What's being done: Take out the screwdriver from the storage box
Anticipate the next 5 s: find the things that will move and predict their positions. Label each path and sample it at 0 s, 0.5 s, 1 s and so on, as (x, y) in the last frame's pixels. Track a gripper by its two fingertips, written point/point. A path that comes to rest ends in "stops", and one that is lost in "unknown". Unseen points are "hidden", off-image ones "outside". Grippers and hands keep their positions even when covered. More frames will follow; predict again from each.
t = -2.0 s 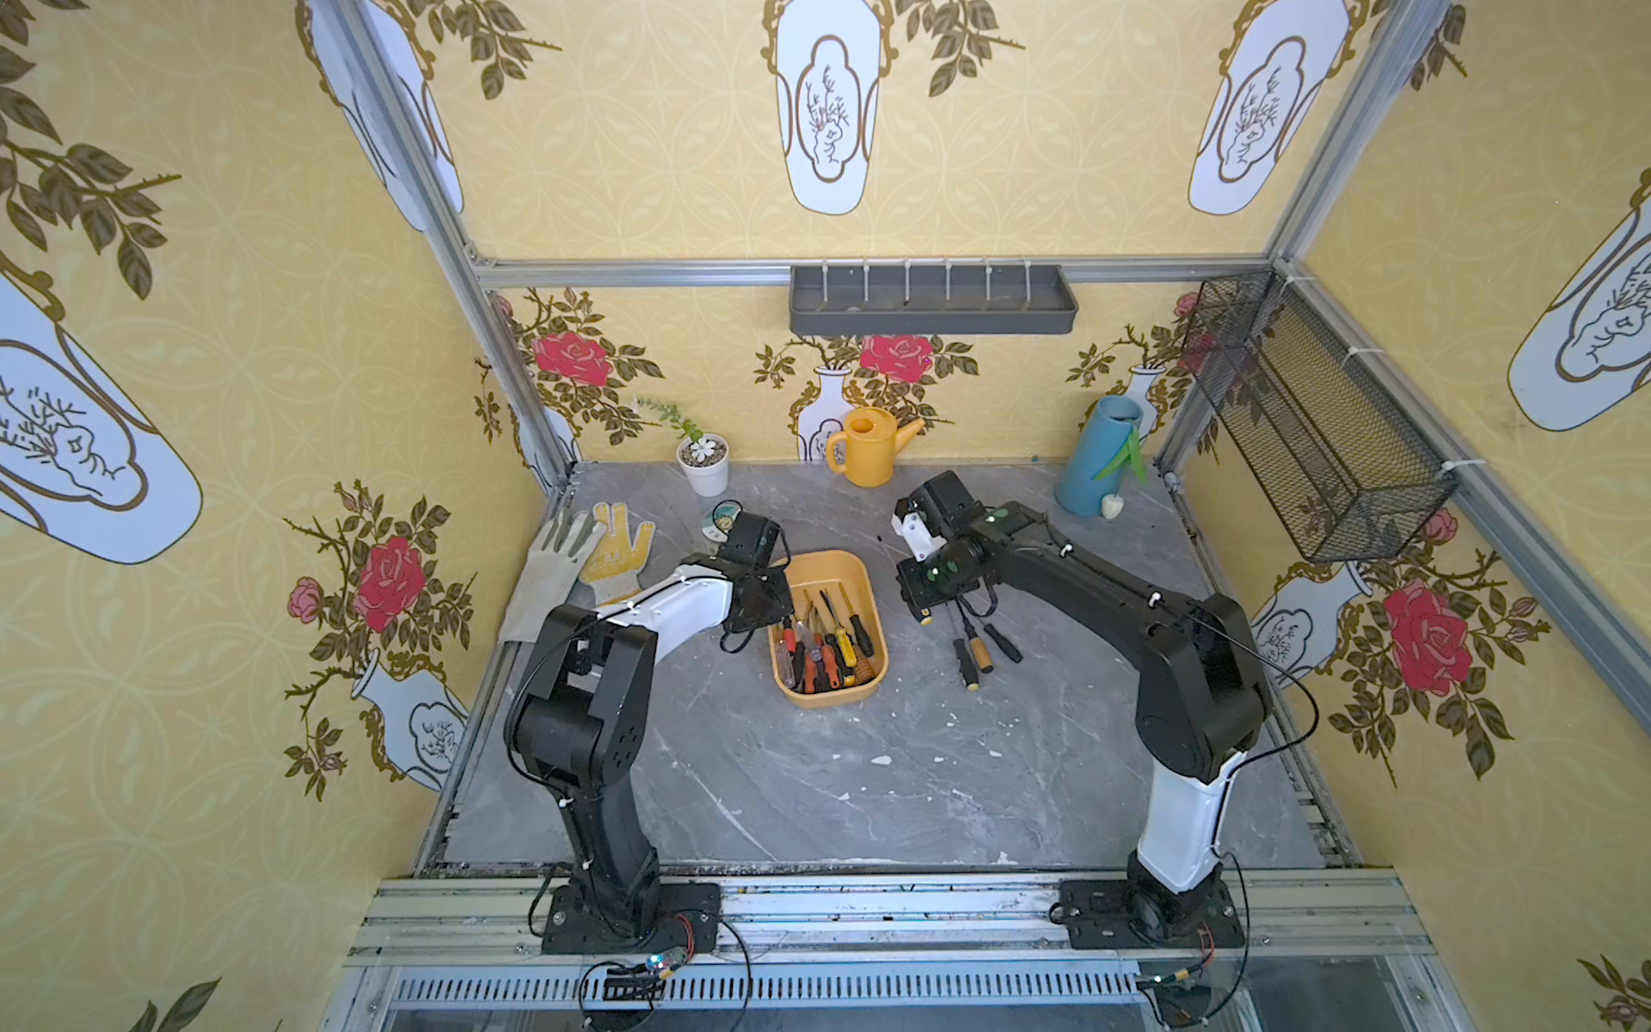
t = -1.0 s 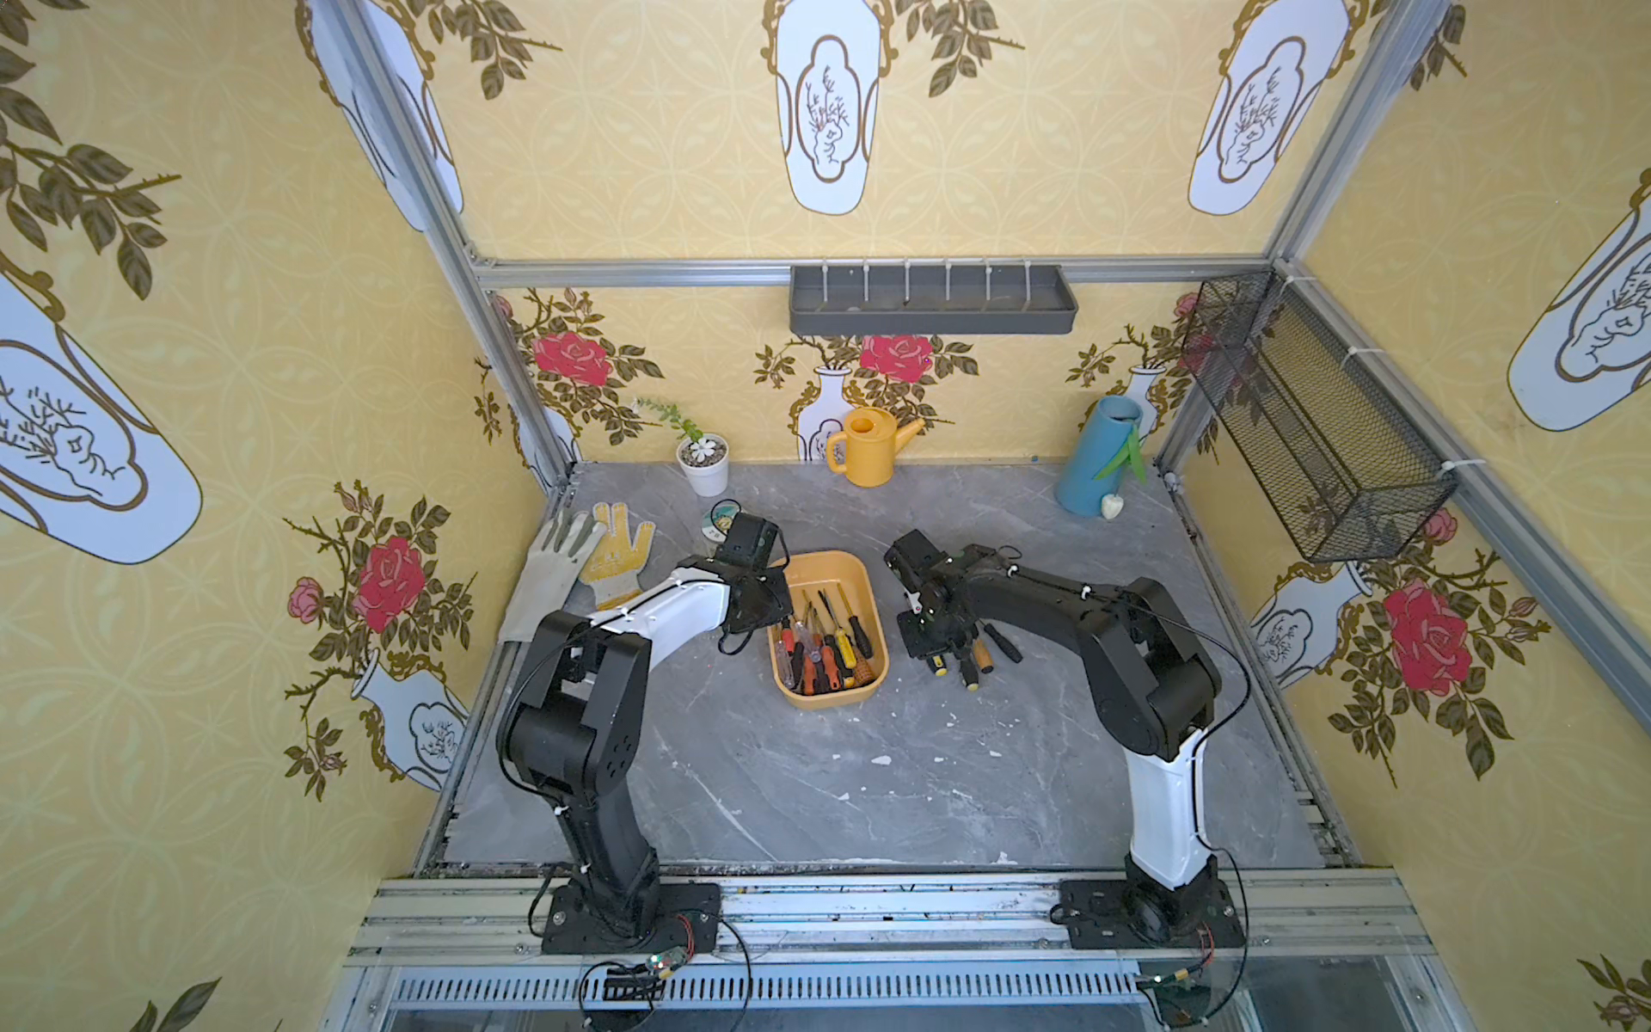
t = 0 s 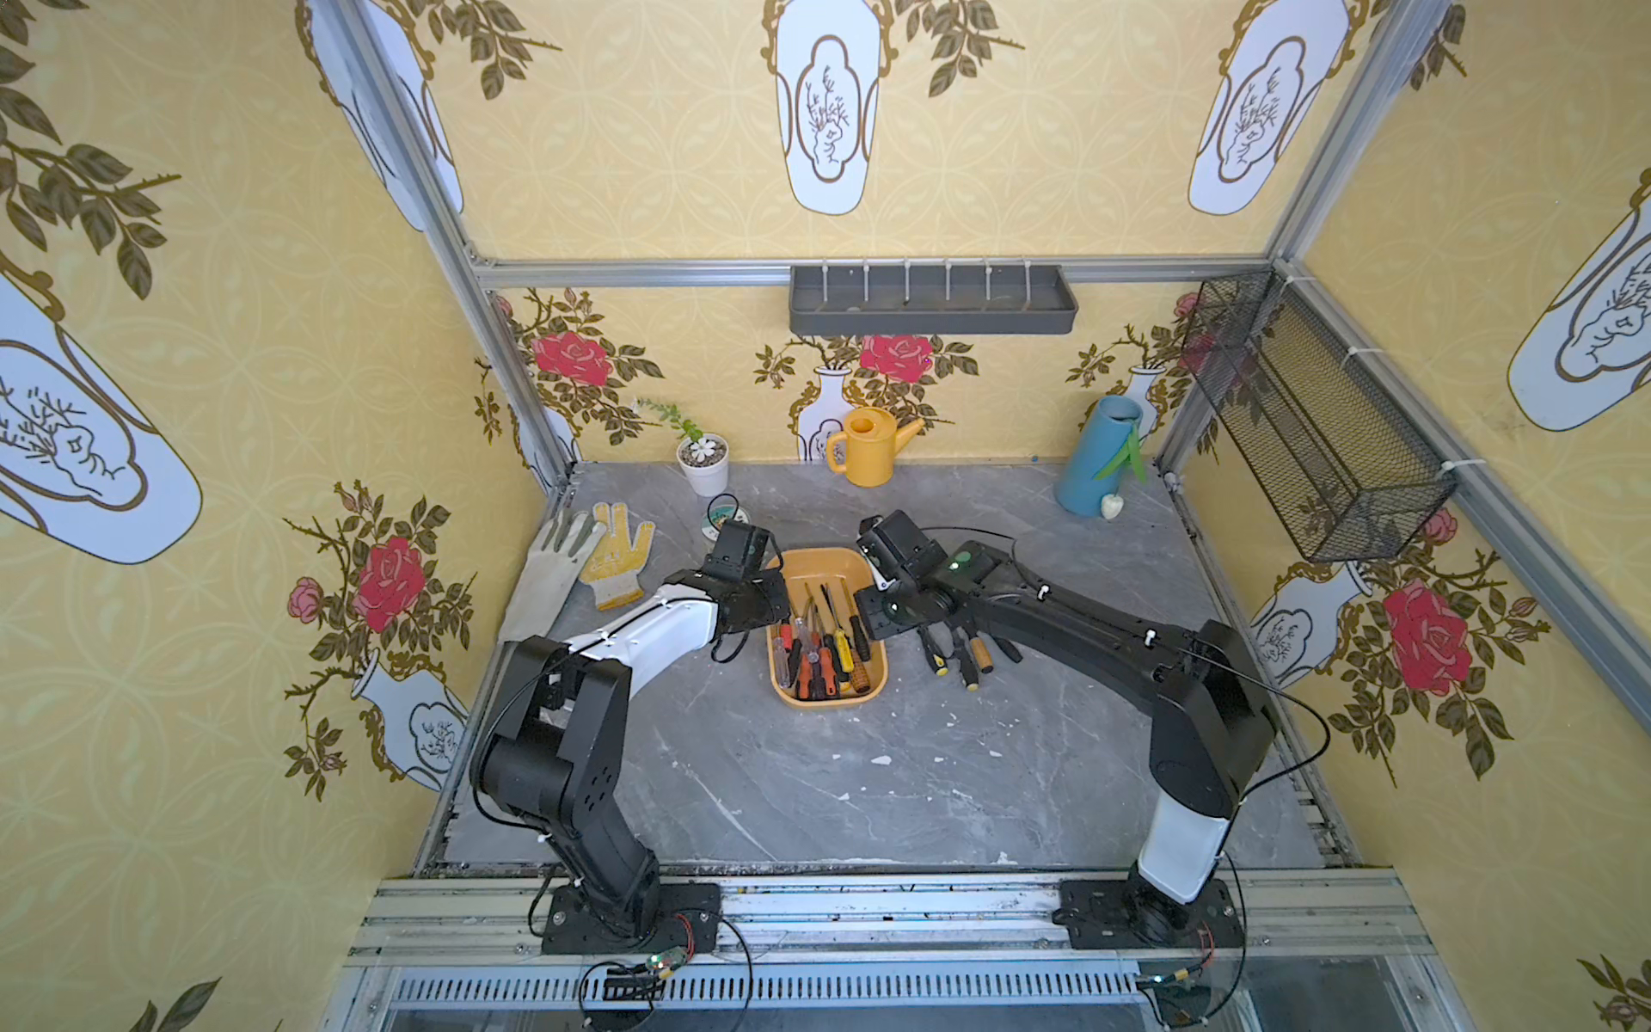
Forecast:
yellow-handled screwdriver: (838, 637) hidden hidden hidden hidden hidden (861, 629) (900, 615) (931, 630) (931, 648) (925, 650)
robot's right gripper: (865, 616)/(899, 603) (821, 646)/(848, 636) (824, 653)/(848, 645) (834, 649)/(859, 642) (833, 646)/(851, 642) (836, 645)/(847, 642) (836, 628)/(847, 626) (892, 603)/(904, 601) (937, 634)/(948, 632) stops

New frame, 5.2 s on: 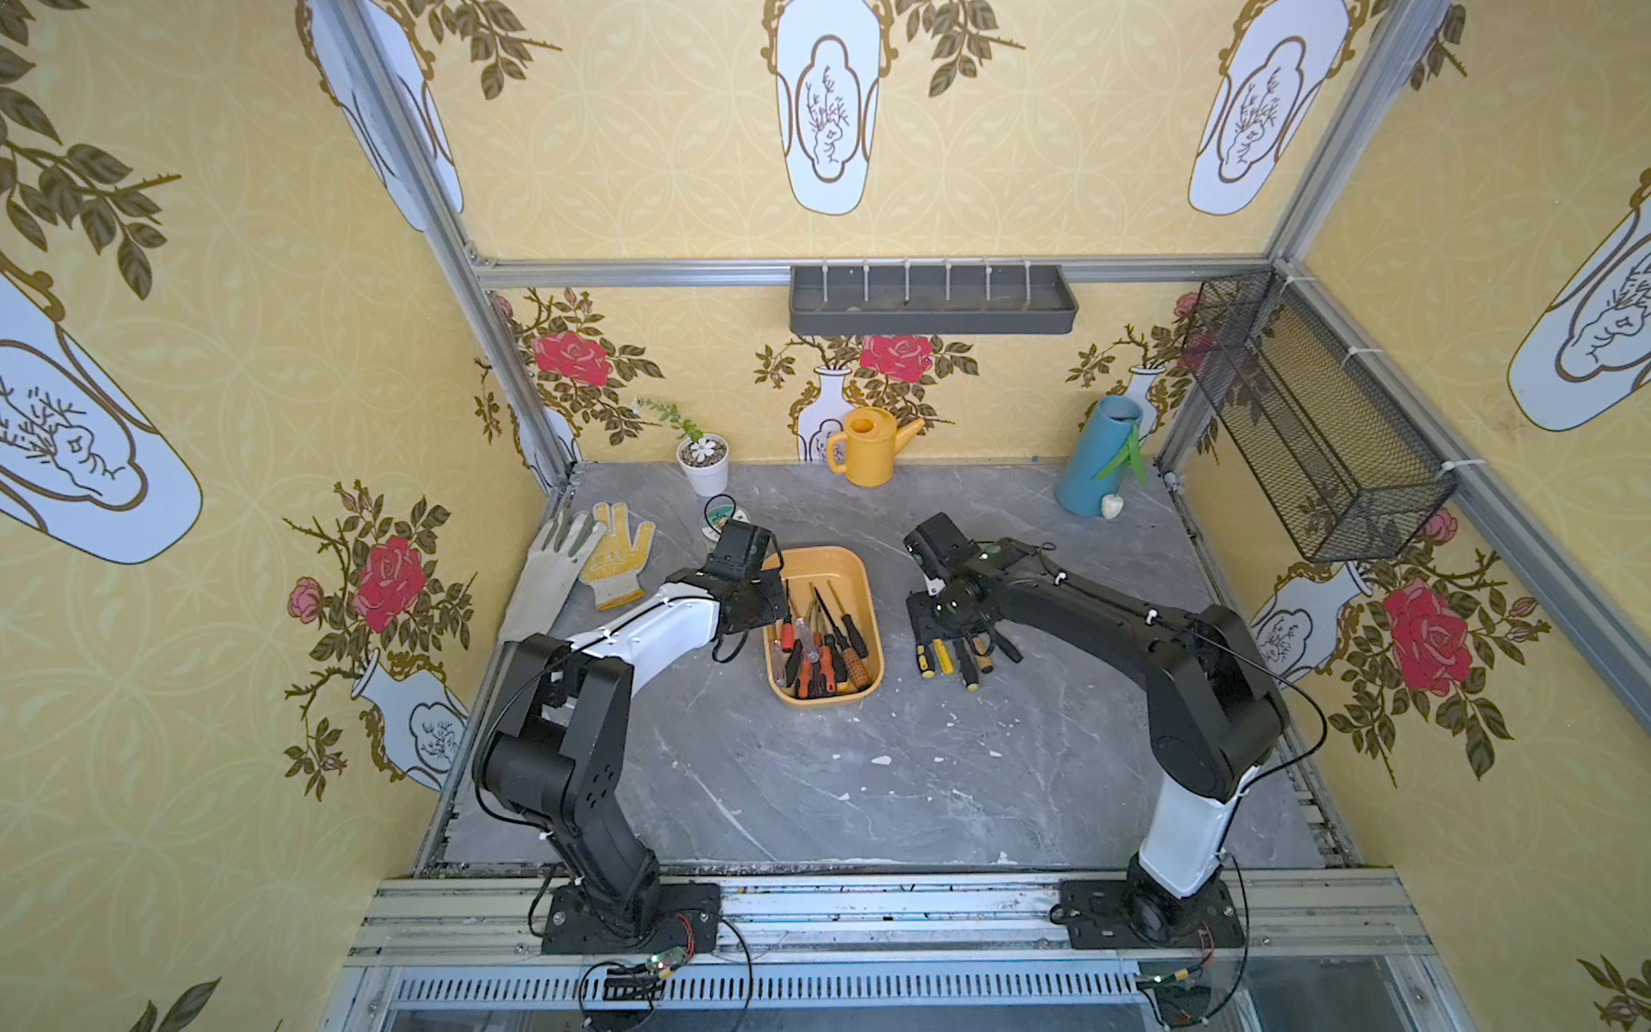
orange and black screwdriver: (825, 655) (825, 655) (828, 658) (825, 658) (827, 659) (829, 661) (831, 662) (833, 663) (836, 659) (836, 652) (868, 644)
robot's right gripper: (917, 629)/(954, 622) (836, 624)/(884, 605) (809, 659)/(843, 645) (812, 670)/(836, 662) (816, 661)/(827, 658) (815, 654)/(837, 647) (808, 668)/(826, 662) (820, 675)/(830, 671) (828, 663)/(837, 660) (822, 655)/(832, 653) (869, 596)/(879, 594)

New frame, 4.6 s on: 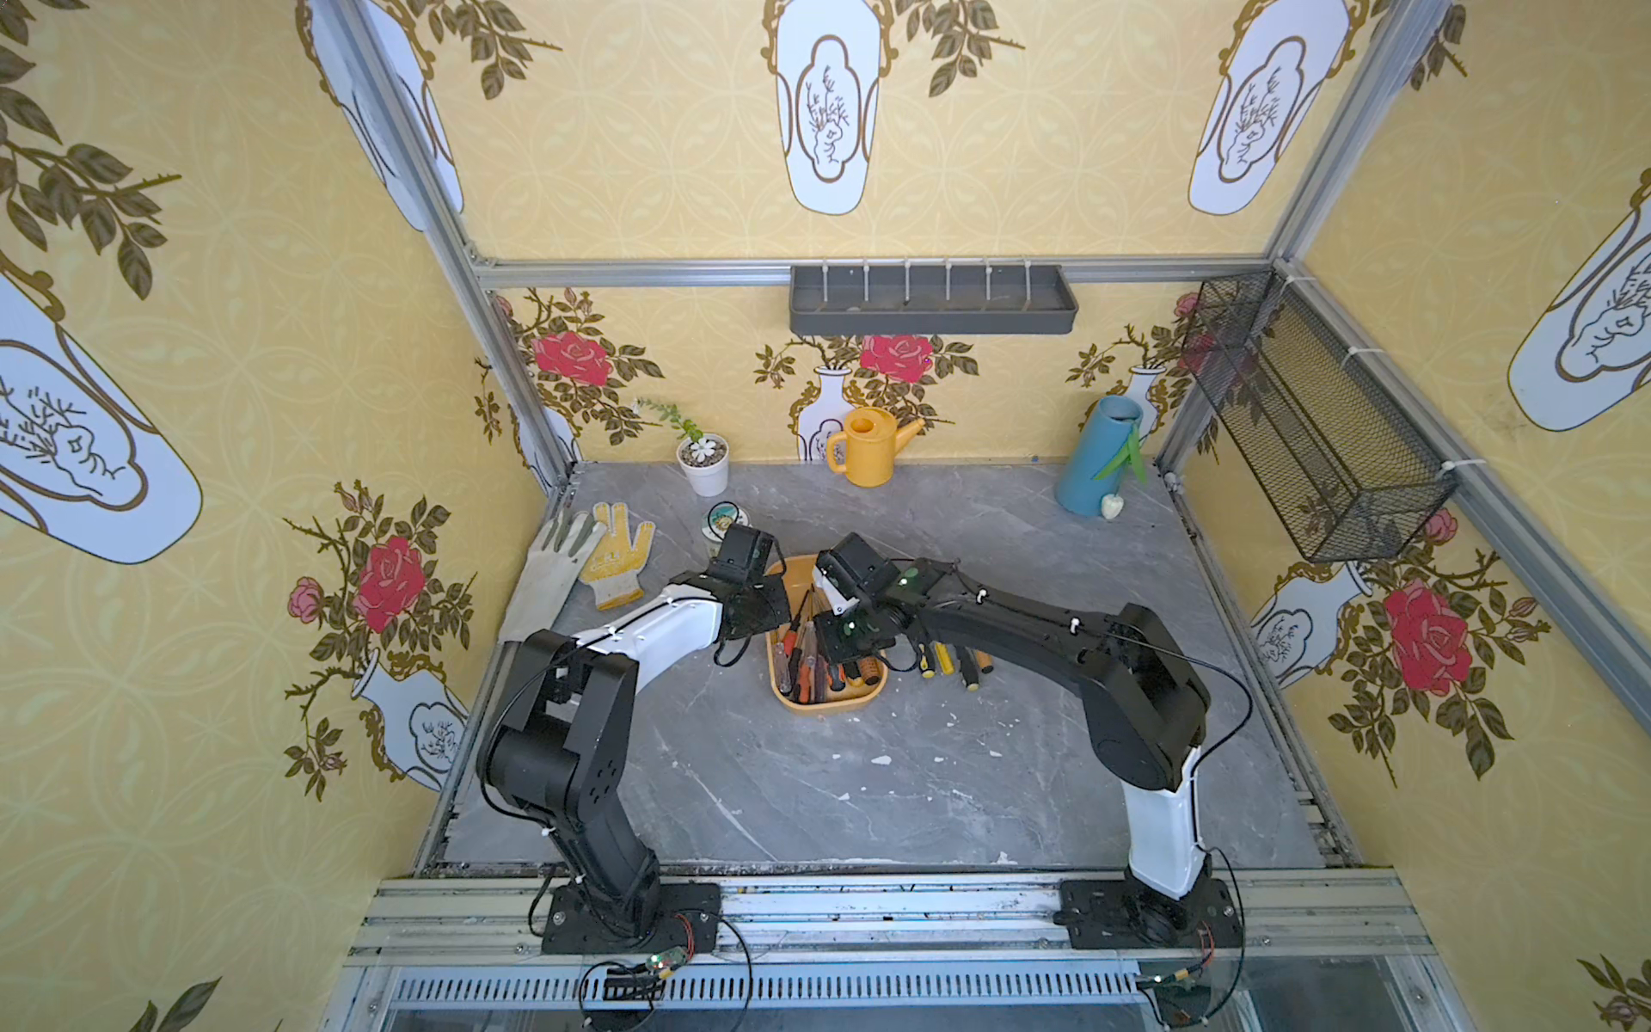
orange and black screwdriver: (836, 650) (876, 642) (916, 634) (911, 641) (896, 653) stops
robot's right gripper: (822, 648)/(832, 646) (881, 593)/(891, 592) (921, 628)/(931, 626) (887, 648)/(897, 646) (883, 651)/(907, 646) (871, 625)/(904, 615) (831, 640)/(868, 623) (821, 652)/(856, 634) (827, 654)/(859, 638) (836, 658)/(857, 649) (831, 661)/(855, 653)

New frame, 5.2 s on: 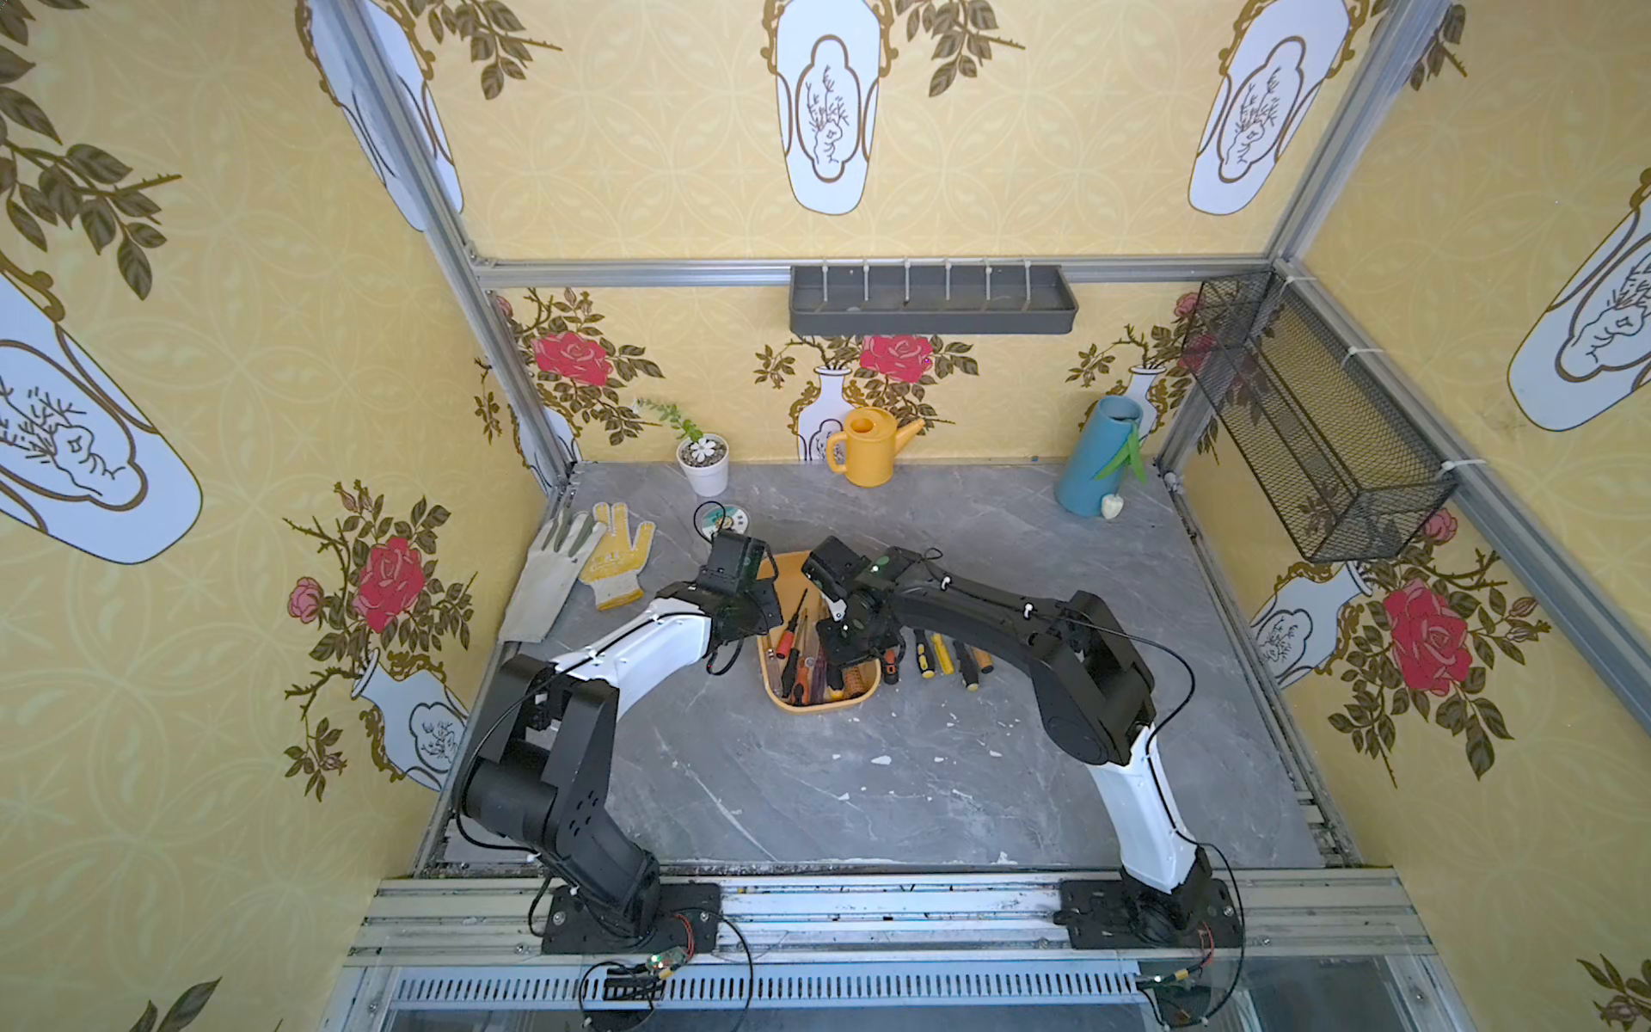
orange-handled screwdriver: (854, 655) (851, 650) (869, 635) (903, 626) (907, 642) stops
robot's right gripper: (838, 662)/(851, 657) (838, 656)/(847, 653) (843, 625)/(853, 623) (898, 612)/(908, 611) (897, 636)/(907, 636) (889, 640)/(910, 638) (879, 616)/(911, 609) (842, 624)/(869, 614) (820, 656)/(844, 648) stops

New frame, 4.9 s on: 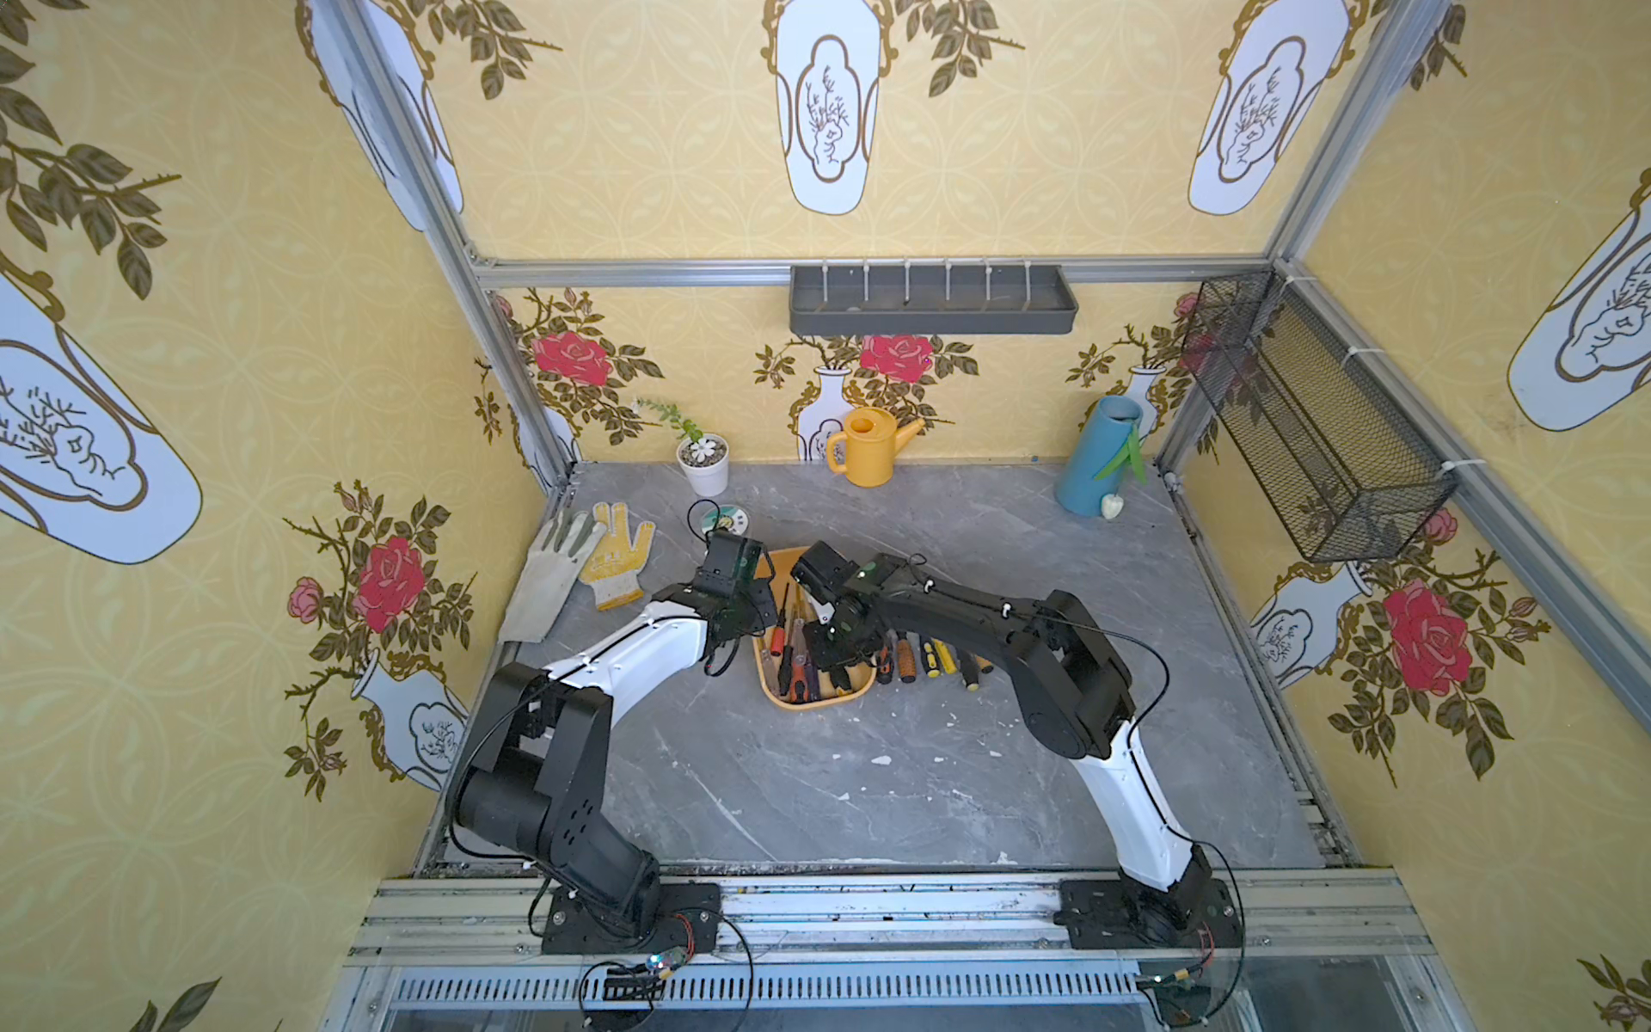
black screwdriver with yellow cap: (836, 658) (840, 656) (842, 645) (862, 637) (907, 632) (917, 647) stops
robot's right gripper: (820, 663)/(839, 657) (825, 658)/(836, 655) (814, 634)/(824, 632) (852, 609)/(863, 608) (900, 625)/(912, 623) (908, 639)/(919, 638) (900, 641)/(923, 637) (885, 622)/(918, 615) (824, 618)/(847, 611) (806, 643)/(825, 639) (809, 636)/(822, 634)

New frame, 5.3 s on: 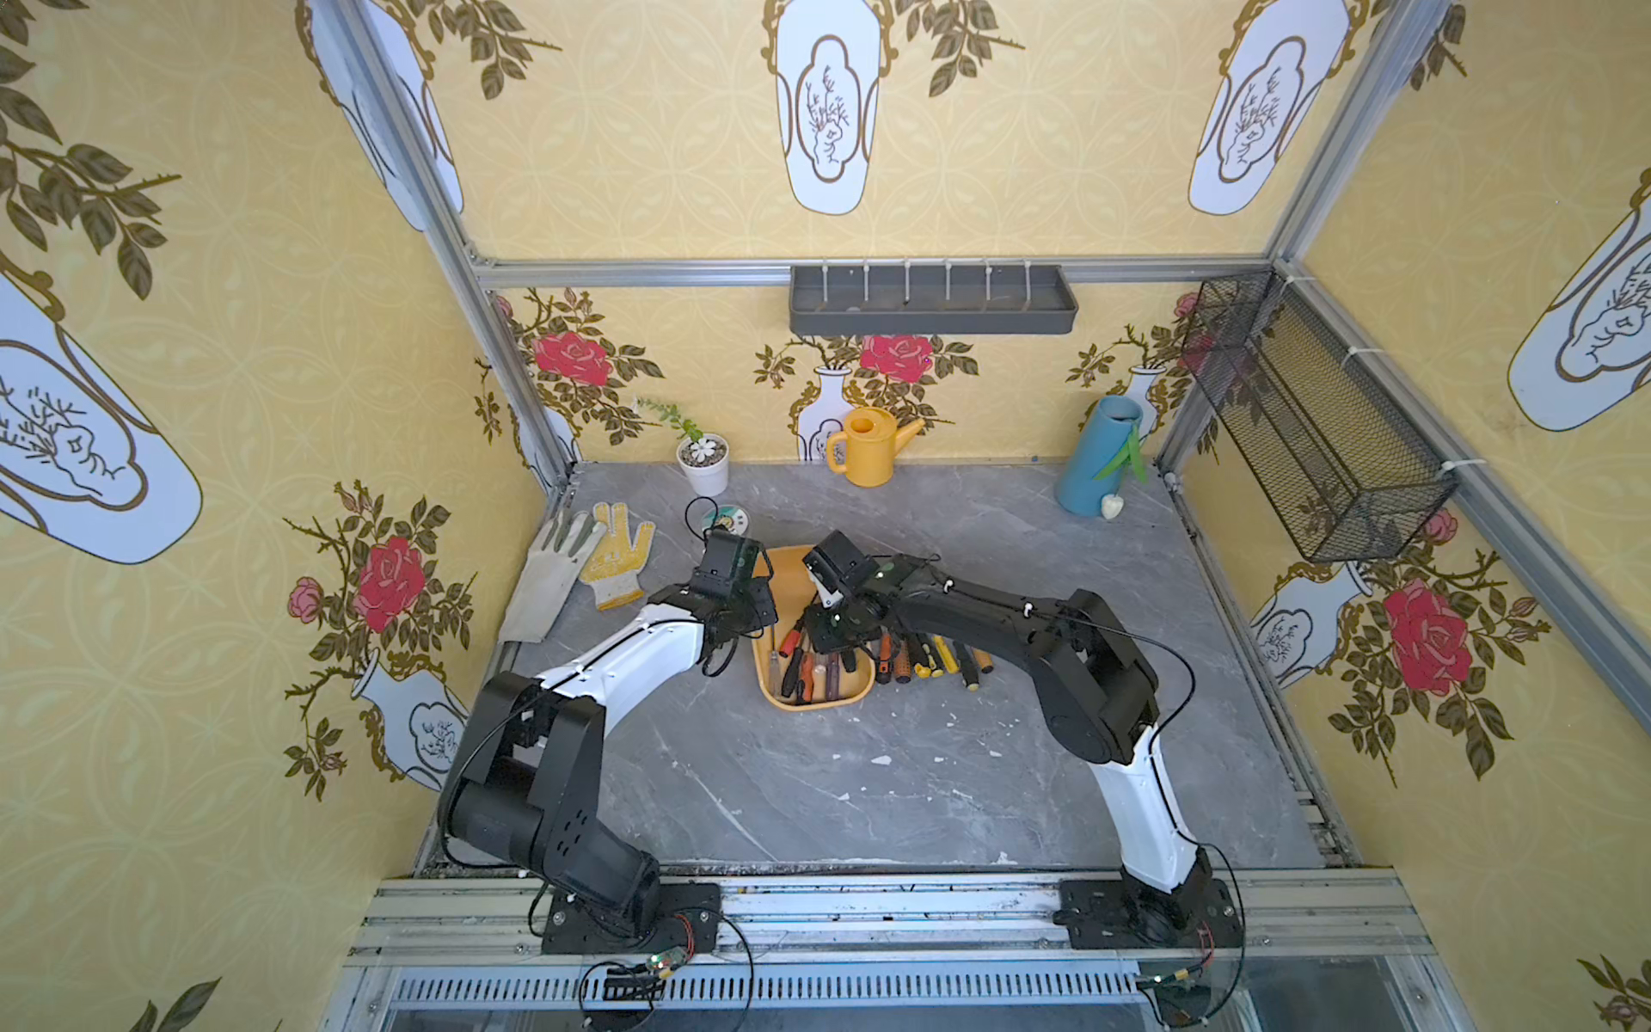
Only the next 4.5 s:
slim dark screwdriver: (820, 653) (820, 653) (825, 650) (845, 643) (886, 631) (928, 619) (921, 626) (934, 637) (957, 642) (957, 646)
robot's right gripper: (813, 641)/(826, 638) (809, 645)/(823, 642) (817, 648)/(828, 645) (808, 637)/(818, 635) (844, 594)/(854, 592) (924, 610)/(935, 607) (906, 631)/(916, 627) (932, 637)/(943, 634) (949, 650)/(959, 647) (940, 656)/(951, 653)

